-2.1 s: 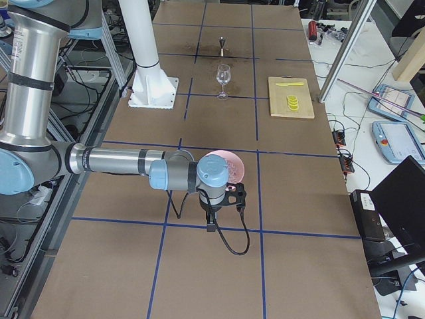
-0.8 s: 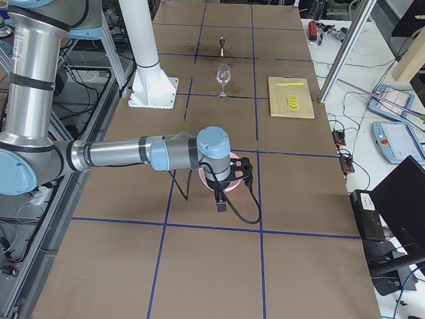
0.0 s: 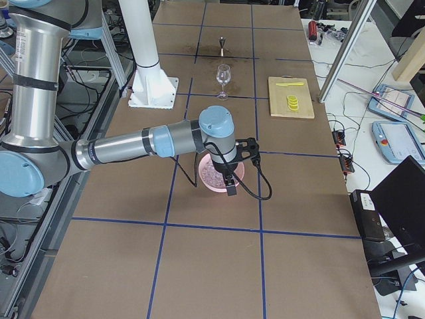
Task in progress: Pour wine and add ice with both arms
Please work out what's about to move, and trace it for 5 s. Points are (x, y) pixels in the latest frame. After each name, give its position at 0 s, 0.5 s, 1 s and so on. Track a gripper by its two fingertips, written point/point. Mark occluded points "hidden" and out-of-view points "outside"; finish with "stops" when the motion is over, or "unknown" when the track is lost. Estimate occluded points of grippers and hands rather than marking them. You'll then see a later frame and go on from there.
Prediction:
robot's left gripper: outside outside (245, 11)/(239, 16) (236, 25)/(231, 31) (228, 33)/(224, 40) (225, 39)/(221, 45) (224, 44)/(220, 51) (224, 45)/(221, 51) stops

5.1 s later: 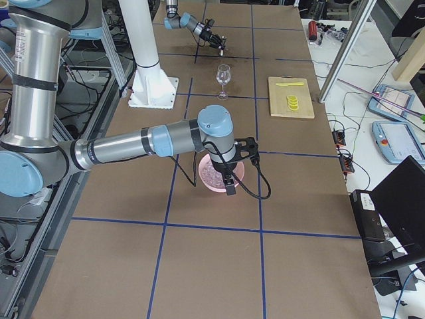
steel jigger: (222, 46) (222, 43) (222, 41) (223, 42) (224, 44) (226, 46) (227, 48) (224, 52) (222, 54) stops
robot's left gripper: (224, 49)/(224, 50) (225, 47)/(224, 48) (225, 43)/(223, 44) (221, 42)/(219, 44) (225, 47)/(222, 48) (229, 51)/(226, 52) (230, 54)/(227, 55) (226, 61)/(222, 62) (222, 64)/(218, 65) stops

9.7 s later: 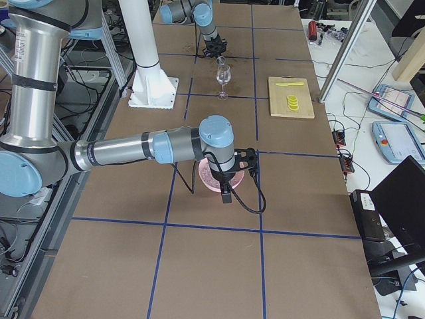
steel jigger: (220, 58) (222, 52) (224, 47) (226, 41) (234, 29) (236, 25) (236, 24) (236, 22) (233, 28) (229, 35) (225, 42)
robot's left gripper: (220, 58)/(217, 59) (219, 58)/(215, 60) (219, 56)/(216, 57) (226, 44)/(223, 46) (238, 34)/(235, 36) (239, 31)/(236, 33) (237, 28)/(234, 30) (239, 26)/(237, 28) (235, 32)/(234, 34) (229, 40)/(228, 42) (227, 46)/(226, 48)

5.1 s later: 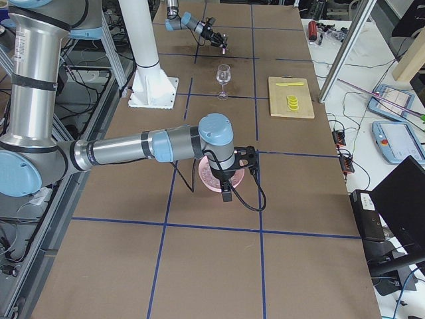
robot's left gripper: (226, 47)/(225, 49) (225, 49)/(225, 50) (225, 49)/(224, 51) (225, 49)/(224, 51) (226, 46)/(223, 51) (227, 39)/(224, 45) (228, 34)/(224, 40) (230, 28)/(225, 35) (242, 20)/(235, 30) (254, 13)/(246, 24) (260, 1)/(251, 10)

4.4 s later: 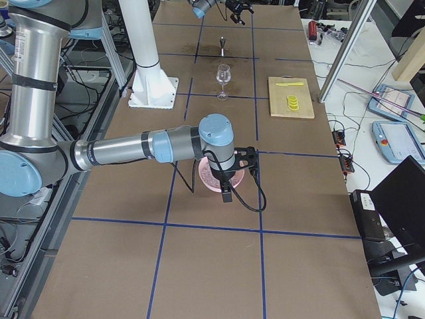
robot's left gripper: (253, 15)/(245, 25) (260, 3)/(251, 12) outside/(247, 3) outside outside stops
robot's right gripper: (226, 176)/(228, 199) (226, 177)/(228, 199) (225, 178)/(228, 200) (225, 178)/(227, 201) (226, 172)/(229, 195) (229, 156)/(230, 176) (225, 156)/(227, 173) (220, 160)/(222, 176) (218, 165)/(219, 177) (217, 167)/(219, 177) (218, 169)/(220, 177)

